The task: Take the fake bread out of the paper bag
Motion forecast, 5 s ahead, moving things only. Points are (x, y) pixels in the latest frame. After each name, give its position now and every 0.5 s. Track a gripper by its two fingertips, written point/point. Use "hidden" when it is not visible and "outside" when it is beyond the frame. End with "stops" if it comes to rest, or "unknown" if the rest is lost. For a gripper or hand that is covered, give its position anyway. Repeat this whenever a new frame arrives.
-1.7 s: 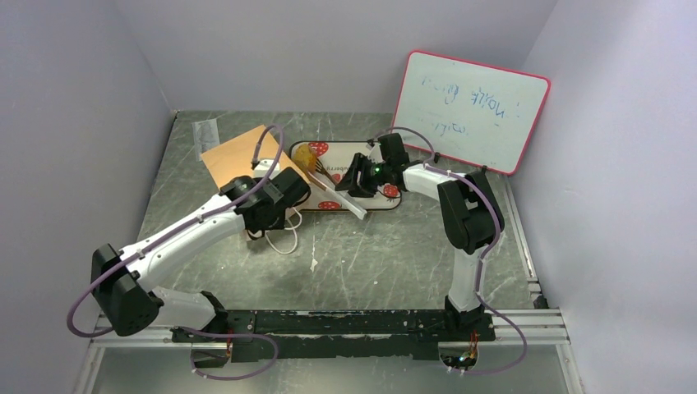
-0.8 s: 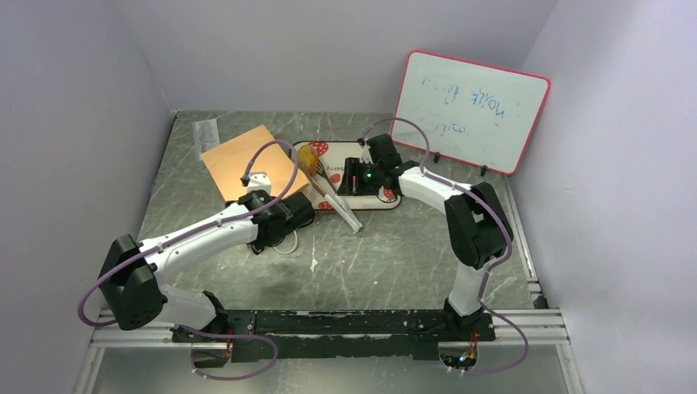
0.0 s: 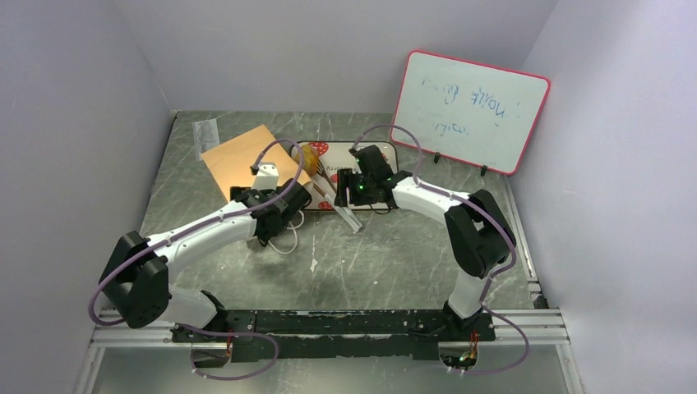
robot's left gripper: (233, 214)/(260, 213) (238, 207)/(264, 208) (245, 203)/(272, 207) (244, 206)/(271, 213) (239, 203)/(264, 210) (250, 198)/(254, 199) (256, 189)/(259, 189) (258, 179)/(261, 179) (251, 176)/(255, 177) stops
robot's right gripper: (335, 203)/(353, 201) (336, 204)/(355, 202) (337, 205)/(355, 202) (332, 207)/(355, 203) (332, 206)/(355, 202) (332, 207)/(355, 202) (334, 206)/(356, 200) (329, 207)/(350, 201) (331, 206)/(339, 204) (336, 209)/(345, 206) (337, 212)/(349, 210)

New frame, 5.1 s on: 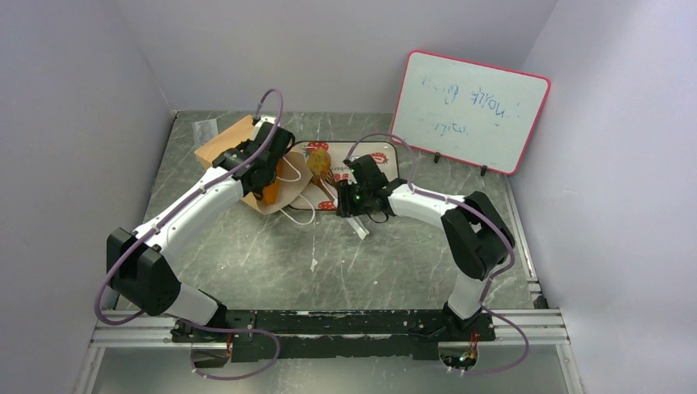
white-handled metal tongs: (344, 206) (340, 193) (342, 188) (348, 188) (351, 183) (356, 180) (359, 180) (359, 183) (359, 184) (358, 185) (351, 194)
robot's left gripper: (251, 172)/(255, 172) (251, 171)/(255, 172) (246, 169)/(250, 169) (245, 168)/(248, 168) (243, 166)/(247, 166) (244, 165)/(247, 165) (250, 185)/(268, 187) (250, 204)/(268, 207) (242, 203)/(259, 206) (240, 191)/(244, 192) (247, 179)/(250, 180)
robot's right gripper: (338, 213)/(350, 211) (331, 192)/(343, 191) (340, 204)/(352, 204) (344, 199)/(357, 200) (340, 181)/(352, 182) (350, 173)/(363, 174) (355, 193)/(367, 194) (357, 193)/(369, 193) (356, 194)/(368, 194) (356, 195)/(367, 195) (359, 201)/(370, 201)

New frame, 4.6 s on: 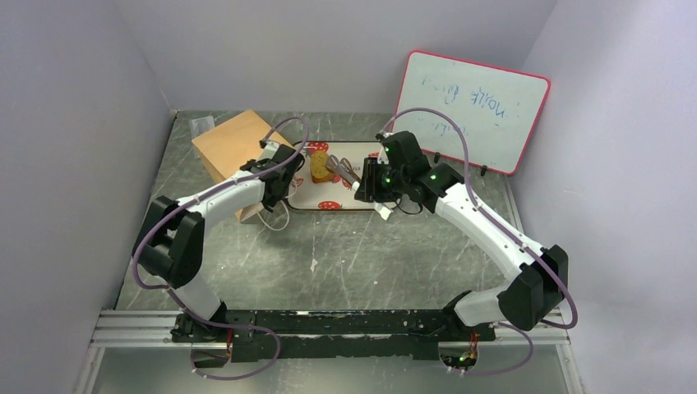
brown paper bag: (243, 162) (247, 157) (250, 152) stops
long orange bread loaf: hidden hidden (267, 171) (270, 170) (272, 170) (276, 169) (279, 169) (279, 169) (279, 169) (280, 170) (285, 172)
white-handled metal tongs: (358, 186) (349, 196) (339, 206) (320, 205) (307, 200) (306, 209) (308, 216) (309, 214) (308, 215) (308, 216) (314, 216)
robot's left gripper: (242, 190)/(245, 191) (250, 173)/(253, 174) (255, 170)/(259, 170) (259, 167)/(262, 168) stops
robot's right gripper: (357, 196)/(368, 196) (356, 204)/(367, 203) (339, 215)/(349, 213) (321, 215)/(332, 213) (306, 208)/(318, 207) (298, 203)/(311, 203) (295, 203)/(310, 202) (314, 232)/(333, 225) (306, 229)/(321, 223) (308, 229)/(314, 227) (315, 226)/(321, 224)

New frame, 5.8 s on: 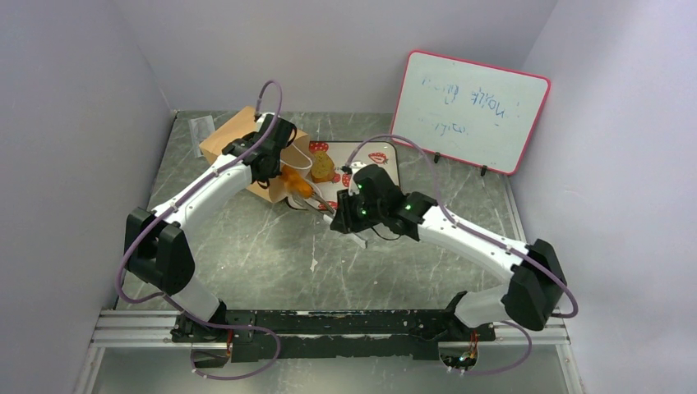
long orange bread loaf: (295, 181) (319, 171) (335, 163) (348, 156) (350, 162) (353, 166) (355, 171) (358, 173) (361, 173) stops
white-handled metal tongs: (330, 217) (349, 213) (359, 205) (364, 192) (366, 199) (370, 207) (376, 215) (382, 216) (385, 215) (387, 212) (391, 208)
robot's left gripper: (261, 170)/(265, 170) (259, 172)/(262, 172) (253, 173)/(257, 173) (249, 173)/(253, 173) (247, 174)/(254, 173) (247, 180)/(265, 182) (249, 184)/(270, 187) (246, 183)/(273, 187) (243, 183)/(269, 190) (245, 182)/(270, 190) (251, 177)/(266, 181)
robot's right gripper: (334, 226)/(341, 224) (352, 220)/(359, 219) (363, 216)/(370, 216) (365, 199)/(371, 202) (365, 205)/(368, 210) (370, 217)/(370, 223) (377, 220)/(377, 229) (384, 218)/(384, 228) (384, 218)/(385, 229) (384, 217)/(386, 229) (387, 210)/(388, 221)

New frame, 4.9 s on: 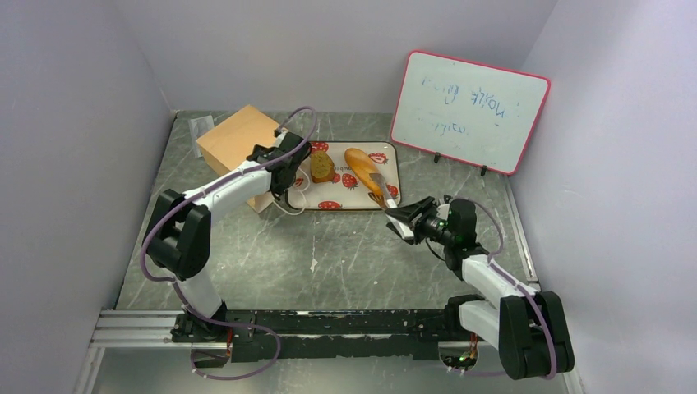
robot's left gripper: (249, 177)/(267, 183) (258, 173)/(261, 174) (256, 161)/(259, 162) (255, 156)/(264, 158) (261, 160)/(278, 166) (271, 168)/(275, 170) (273, 164)/(276, 165) (269, 149)/(272, 150) (267, 146)/(278, 151) (277, 154)/(280, 155) (276, 157)/(279, 158)

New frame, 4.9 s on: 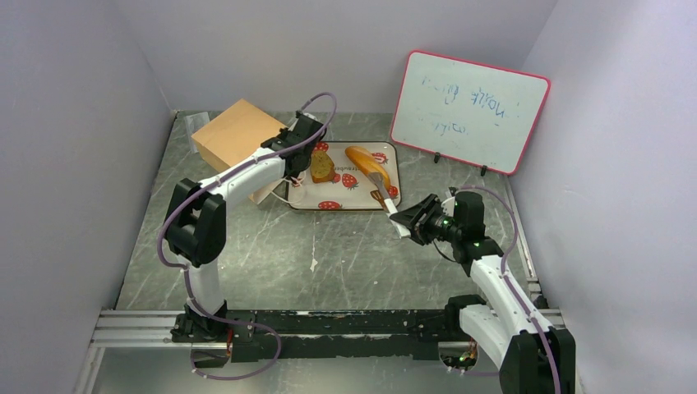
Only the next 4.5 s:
white-handled metal tongs: (390, 206) (388, 209) (387, 209) (387, 206) (380, 203) (359, 209) (350, 210) (344, 226) (339, 238) (335, 241)
robot's left gripper: (276, 157)/(279, 158) (275, 157)/(278, 158) (276, 157)/(279, 158) (270, 156)/(280, 160) (260, 158)/(279, 164) (251, 171)/(275, 179) (238, 179)/(265, 189) (240, 166)/(261, 173) (253, 169)/(256, 170) (243, 166)/(246, 167)
robot's right gripper: (392, 216)/(397, 226) (394, 218)/(398, 225) (399, 220)/(403, 227) (400, 217)/(405, 222) (396, 214)/(401, 219) (373, 222)/(379, 226) (368, 218)/(374, 221) (357, 234)/(363, 234) (358, 258)/(366, 255) (355, 273)/(363, 268)

